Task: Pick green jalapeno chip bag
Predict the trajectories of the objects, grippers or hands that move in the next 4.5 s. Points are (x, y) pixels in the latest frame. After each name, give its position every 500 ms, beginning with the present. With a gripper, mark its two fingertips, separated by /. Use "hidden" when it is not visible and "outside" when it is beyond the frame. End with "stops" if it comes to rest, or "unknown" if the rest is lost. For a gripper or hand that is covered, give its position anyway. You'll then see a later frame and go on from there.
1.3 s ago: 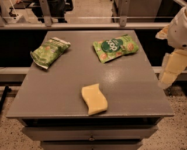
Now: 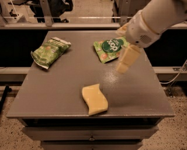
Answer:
green jalapeno chip bag: (50, 52) (50, 52) (50, 52) (50, 52) (50, 52) (50, 52) (50, 52) (47, 52) stops
robot gripper: (119, 73)/(117, 32) (100, 65)/(101, 26) (93, 63)/(96, 23) (72, 59)/(79, 25) (57, 57)/(66, 28) (52, 58)/(60, 32) (50, 58)/(57, 36) (51, 57)/(55, 40) (53, 52)/(56, 42) (55, 49)/(56, 42)

